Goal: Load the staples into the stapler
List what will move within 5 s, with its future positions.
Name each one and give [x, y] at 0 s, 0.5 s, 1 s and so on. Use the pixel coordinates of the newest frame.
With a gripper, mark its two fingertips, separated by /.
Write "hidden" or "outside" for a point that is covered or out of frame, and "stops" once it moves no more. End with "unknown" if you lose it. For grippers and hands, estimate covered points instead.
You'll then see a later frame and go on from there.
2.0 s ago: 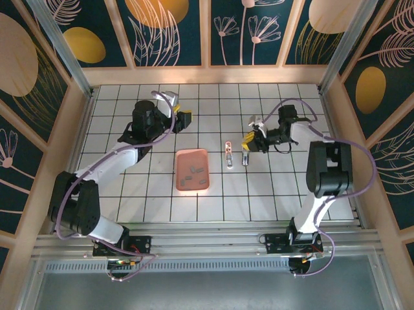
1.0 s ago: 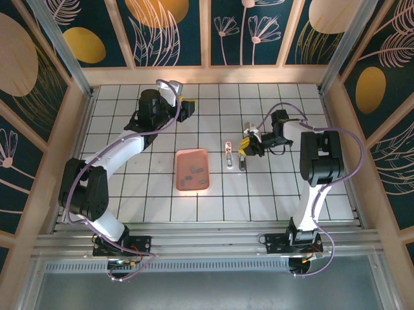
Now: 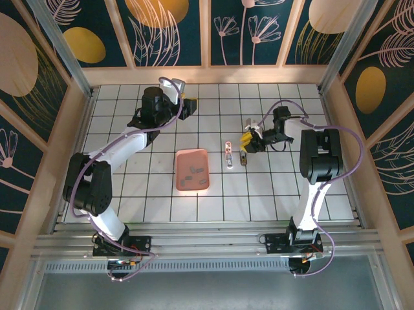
robot's left gripper: [184, 95]/[196, 99] [186, 96]/[197, 100] [171, 105]/[185, 106] [146, 121]/[163, 117] [136, 137]/[154, 126] [131, 145]/[149, 134] [131, 146]/[149, 135] [131, 147]/[149, 135] [131, 146]/[149, 135] [132, 146]/[151, 136] [134, 142]/[152, 134]
robot's right gripper: [240, 147]/[241, 141] [243, 139]/[246, 131] [227, 133]/[233, 126] [186, 153]/[195, 149] [179, 156]/[189, 155] [188, 166]/[196, 165] [188, 165]/[194, 164] [191, 168]/[196, 167] [192, 167]/[195, 167] [193, 167]/[195, 167] [196, 163]/[198, 163]

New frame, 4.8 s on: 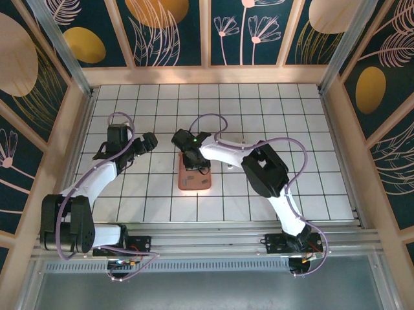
robot's left gripper: [134, 147]/[152, 139] [134, 133]/[152, 128] [138, 113]/[157, 116] [144, 114]/[163, 121] [156, 119]/[171, 131] [161, 126]/[173, 141] stops
robot's right gripper: [195, 166]/[198, 166] [198, 157]/[201, 157] [219, 146]/[222, 147] [232, 154]/[234, 154] [229, 152]/[232, 153] [229, 153]/[232, 153] [228, 154]/[231, 154] stops

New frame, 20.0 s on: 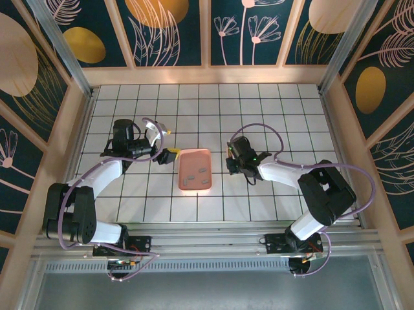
robot's left gripper: [170, 133]/[180, 150] [171, 133]/[180, 150] [171, 133]/[180, 150] [171, 133]/[180, 150] [171, 133]/[180, 150] [171, 133]/[180, 150] [171, 133]/[180, 150] [168, 130]/[179, 144] [154, 134]/[170, 139] [145, 153]/[163, 152] [144, 158]/[162, 156]
robot's right gripper: [232, 162]/[235, 162] [233, 163]/[235, 162] [233, 162]/[235, 162] [232, 162]/[234, 162] [232, 163]/[234, 162] [231, 164]/[235, 163] [230, 158]/[236, 157] [225, 151]/[231, 149] [204, 153]/[208, 148] [200, 172]/[200, 164] [201, 172]/[199, 164]

